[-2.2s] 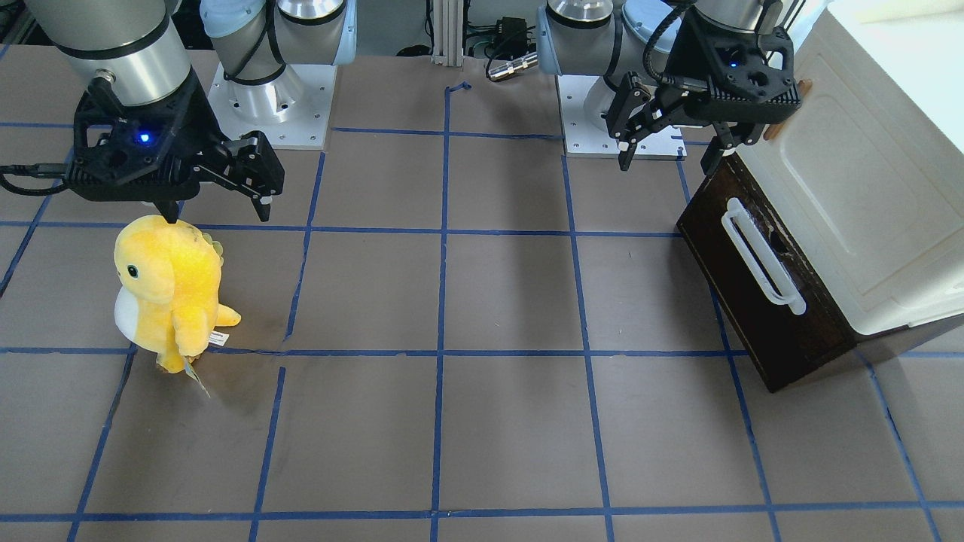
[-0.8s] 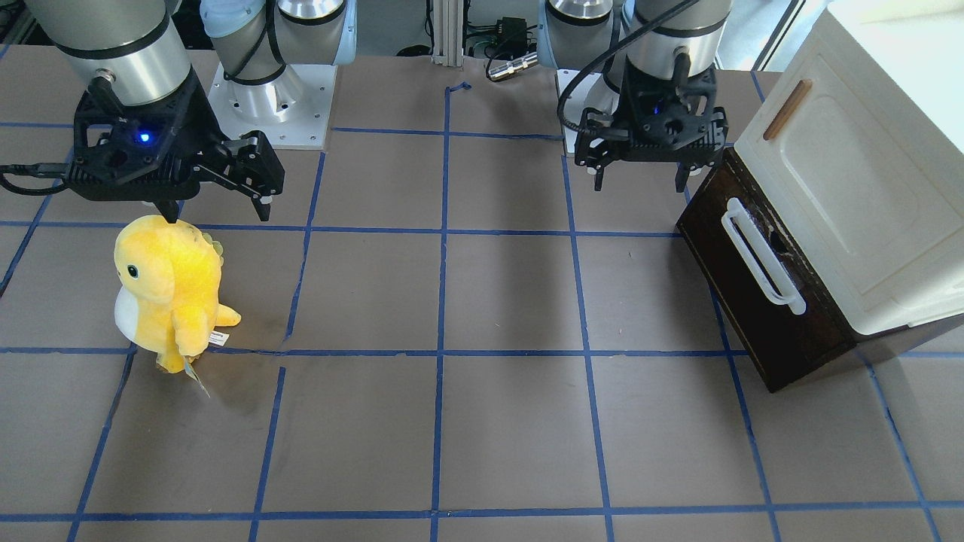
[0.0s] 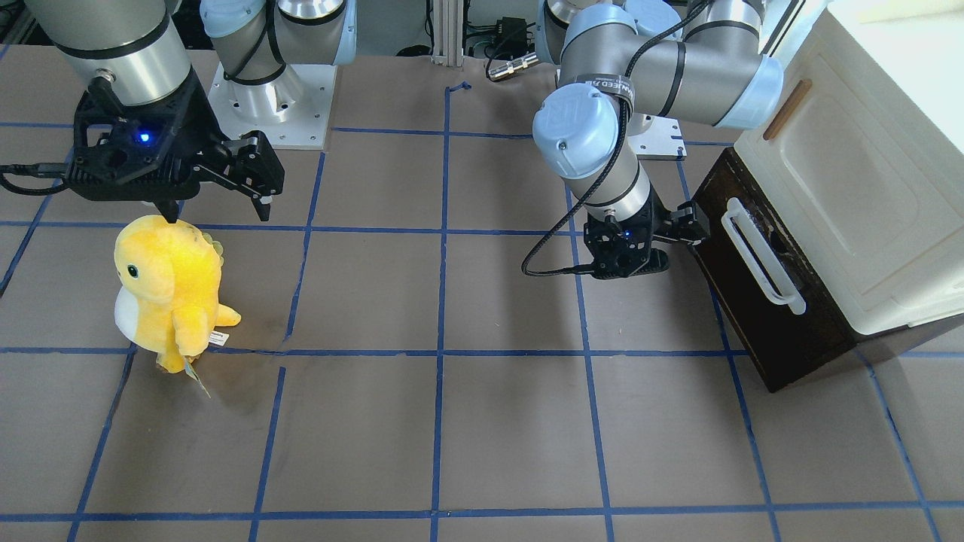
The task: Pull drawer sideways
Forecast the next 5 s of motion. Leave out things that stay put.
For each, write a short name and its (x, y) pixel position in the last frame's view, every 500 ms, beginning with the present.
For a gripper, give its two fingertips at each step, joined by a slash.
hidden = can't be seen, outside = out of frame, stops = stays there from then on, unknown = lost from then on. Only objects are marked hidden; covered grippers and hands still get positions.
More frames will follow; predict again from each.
robot's left gripper: (690, 249)/(629, 260) (735, 248)/(677, 261) (760, 253)/(704, 265) (776, 258)/(721, 268) (773, 267)/(731, 275) (772, 268)/(742, 273) (772, 267)/(746, 272) stops

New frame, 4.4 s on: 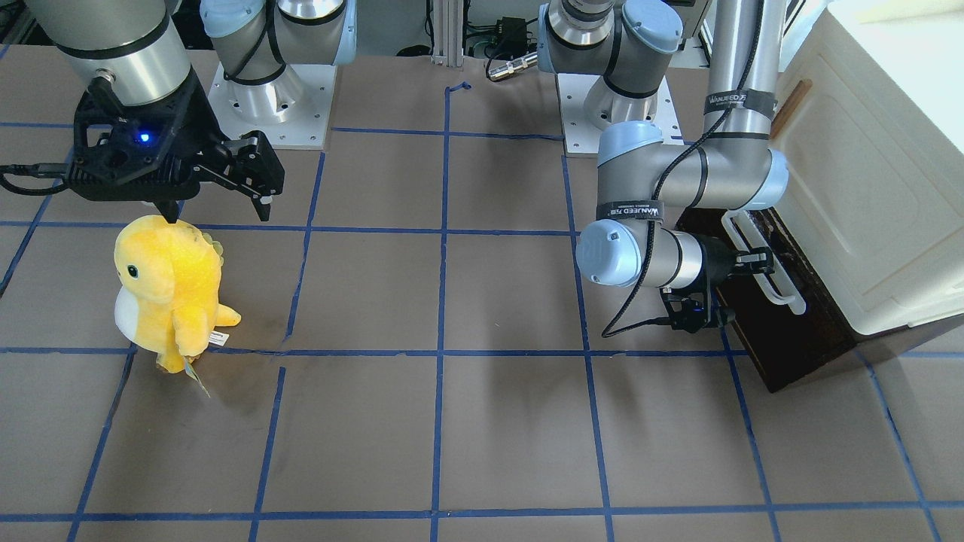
dark wooden drawer with white handle: (831, 250) (831, 250) (831, 250) (826, 251) (820, 253) (810, 255) (795, 259) (787, 261) stops
robot's left gripper: (772, 266)/(749, 269) (770, 266)/(751, 269) (769, 267)/(752, 270) (769, 269)/(752, 271) (761, 271)/(744, 273) (744, 276)/(728, 278) (726, 276)/(709, 279) (719, 277)/(702, 280) (713, 279)/(694, 282) (709, 279)/(692, 281) (715, 280)/(684, 284)

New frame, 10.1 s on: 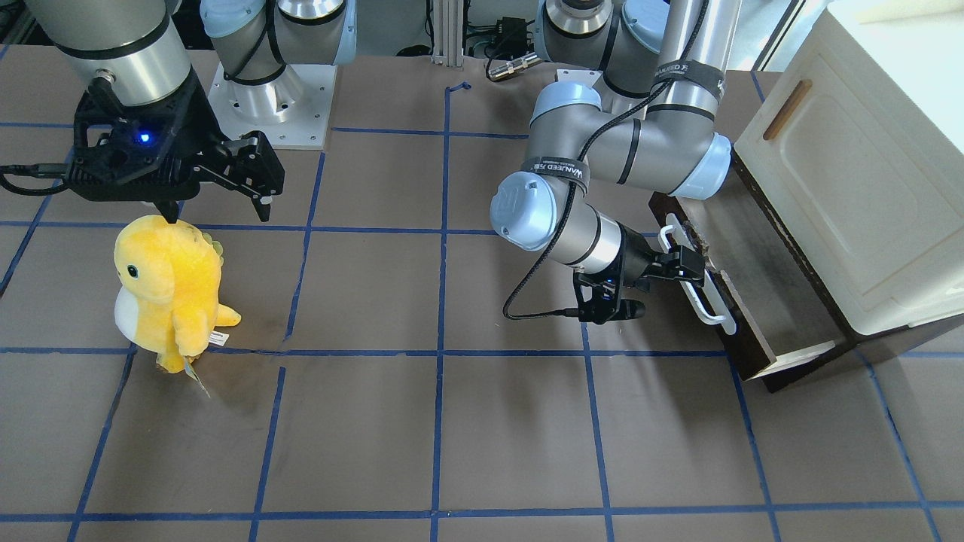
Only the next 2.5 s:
robot's left gripper: (697, 281)/(652, 286) (620, 268)/(556, 268) (643, 193)/(566, 188) (714, 186)/(636, 175) (716, 210)/(638, 198) (711, 212)/(635, 199)

